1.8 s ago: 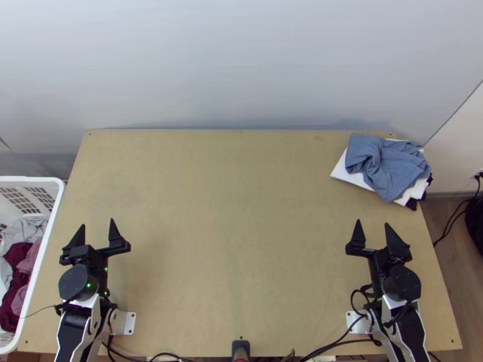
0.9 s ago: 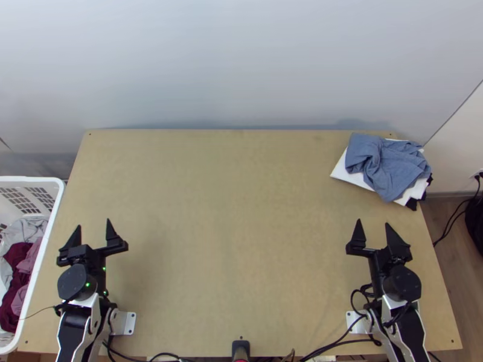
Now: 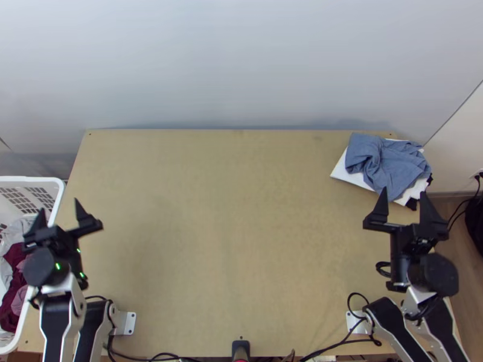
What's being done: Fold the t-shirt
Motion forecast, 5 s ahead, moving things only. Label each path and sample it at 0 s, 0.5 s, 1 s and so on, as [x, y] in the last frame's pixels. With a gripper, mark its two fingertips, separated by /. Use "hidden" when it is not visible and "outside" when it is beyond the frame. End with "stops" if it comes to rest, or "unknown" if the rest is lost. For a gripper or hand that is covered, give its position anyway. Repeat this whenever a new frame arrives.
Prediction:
mauve t-shirt: [25, 273] [25, 273] [25, 273] [25, 273] [25, 273] [25, 272] [29, 257] [41, 219] [53, 182] [111, 179] [142, 202]
maroon t-shirt: [14, 285] [14, 285] [14, 285] [14, 285] [14, 285] [14, 284] [20, 271] [34, 240] [49, 210] [79, 201] [108, 207]
robot's left gripper: [46, 207]/[81, 198] outside/[12, 197] outside/[12, 247] [6, 295]/[18, 272] [16, 299]/[24, 281] [24, 292]/[25, 292] outside outside outside [95, 142]/[95, 142] [192, 191]/[192, 191]
robot's right gripper: [381, 185]/[421, 190] [384, 171]/[425, 177] [376, 163]/[417, 166] [366, 167]/[405, 168] [359, 166]/[397, 166] [358, 167]/[395, 166] [360, 163]/[398, 163] [363, 163]/[401, 163] [364, 166]/[403, 167] [367, 168]/[405, 169] [369, 170]/[407, 171]

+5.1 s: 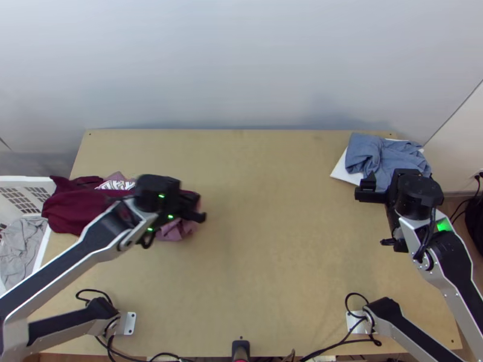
maroon t-shirt: [113, 207] [117, 208] [117, 208] [116, 208] [116, 208] [112, 201] [55, 212] hidden [18, 258] [25, 260] [27, 261]
robot's left gripper: [200, 196]/[201, 196] [177, 184]/[202, 189] [117, 198]/[142, 194] [112, 210]/[130, 206] [121, 209]/[121, 209] [76, 174]/[76, 174] outside outside outside outside/[10, 199] [51, 195]/[76, 179]
robot's right gripper: [369, 170]/[408, 172] [372, 174]/[411, 177] [372, 177]/[410, 179] [372, 177]/[410, 179] [373, 178]/[411, 180] [372, 179]/[410, 181] [373, 178]/[411, 180] [367, 179]/[405, 180] [365, 176]/[403, 177] [360, 173]/[398, 173] [308, 174]/[343, 167]

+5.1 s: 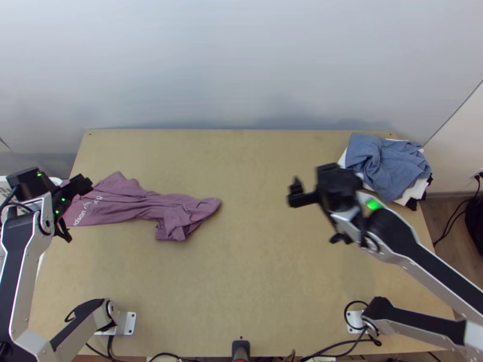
mauve t-shirt: [134, 205] [134, 205] [134, 205] [138, 204] [158, 201] [177, 197] [199, 197] [226, 201] [253, 205] [258, 206] [258, 206]
robot's left gripper: [57, 195]/[82, 180] [69, 204]/[95, 190] [68, 212]/[94, 197] [65, 218]/[90, 203] [65, 214]/[90, 200] [67, 209]/[92, 195] [73, 207]/[99, 194] [87, 208]/[112, 197] [120, 196]/[143, 189] [154, 190]/[176, 187] [167, 195]/[186, 193]
robot's right gripper: [294, 176]/[327, 168] [221, 195]/[250, 183] [174, 221]/[201, 210] [160, 232]/[182, 221] [178, 218]/[178, 217] [216, 181]/[217, 181] [280, 150]/[280, 150] [332, 171]/[348, 173] [316, 167]/[346, 172] [286, 163]/[316, 163] [273, 162]/[302, 161]

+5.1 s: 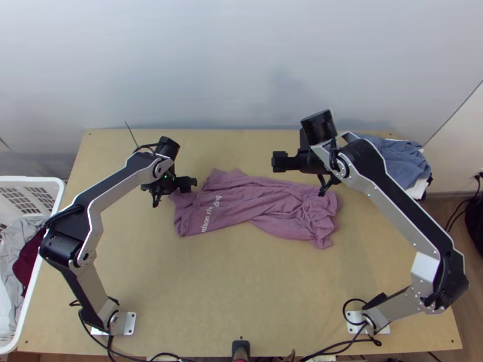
mauve t-shirt: [258, 206] [258, 206] [257, 206] [254, 206] [252, 205] [246, 203] [231, 170] [223, 127] [217, 115] [210, 144] [212, 171]
robot's left gripper: [170, 194]/[186, 192] [179, 192]/[179, 192] [174, 189]/[174, 189] [172, 191]/[172, 191] [169, 193]/[169, 193] [164, 186]/[164, 186] [129, 144]/[129, 144] [56, 85]/[56, 85] outside outside [44, 38]/[44, 38]
robot's right gripper: [271, 162]/[300, 161] [258, 161]/[285, 161] [235, 161]/[260, 160] [228, 171]/[251, 170] [229, 171]/[237, 170] [232, 155]/[233, 155] [267, 100]/[267, 100] [347, 40]/[347, 40] [445, 5]/[445, 5] [460, 47]/[460, 47] [367, 91]/[367, 91]

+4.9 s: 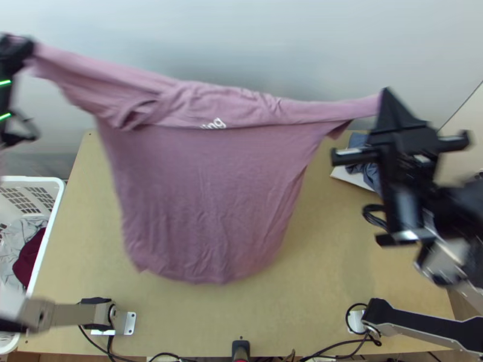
mauve t-shirt: [204, 167] [243, 186] [246, 193] [246, 195] [246, 195] [246, 195] [246, 195] [247, 195] [260, 178] [260, 158] [252, 163]
robot's left gripper: [2, 33]/[2, 33] [155, 65]/[155, 65] [193, 90]/[201, 88] [197, 113]/[219, 106] [233, 183]/[258, 190] [257, 229]/[278, 246] [265, 246]/[283, 263] [274, 253]/[274, 253] [257, 214]/[257, 214] [170, 122]/[170, 122] [73, 93]/[73, 93]
robot's right gripper: [384, 84]/[385, 84] [348, 121]/[348, 121] [341, 150]/[341, 150] [336, 158]/[336, 158] [338, 155]/[338, 155] [343, 153]/[343, 153] [345, 155]/[346, 155] [348, 156]/[348, 156] [360, 144]/[360, 145] [402, 124]/[402, 124] outside

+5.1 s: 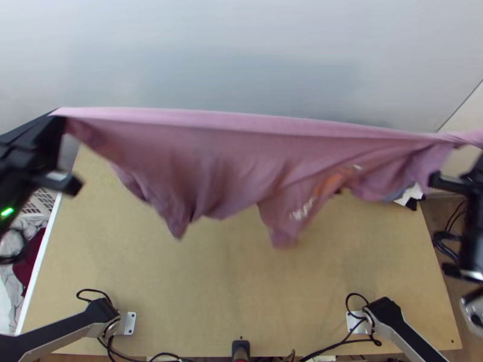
mauve t-shirt: [251, 164] [252, 212] [255, 215] [249, 208] [242, 200] [235, 193] [235, 193] [236, 195] stops
robot's left gripper: [56, 98]/[56, 98] [22, 153]/[22, 153] [110, 173]/[110, 173] [128, 147]/[128, 147] [139, 134]/[139, 134] [142, 132]/[143, 132] [137, 141]/[158, 132] [110, 155]/[133, 143] [132, 203]/[157, 198] [144, 231]/[168, 231] [154, 237]/[176, 239]
robot's right gripper: outside outside [419, 146]/[420, 146] [353, 125]/[353, 125] [318, 114]/[318, 114] [306, 110]/[307, 110] [287, 107]/[311, 110] [307, 110]/[338, 115] [323, 145]/[356, 150] [331, 180]/[362, 185] [331, 191]/[361, 197]

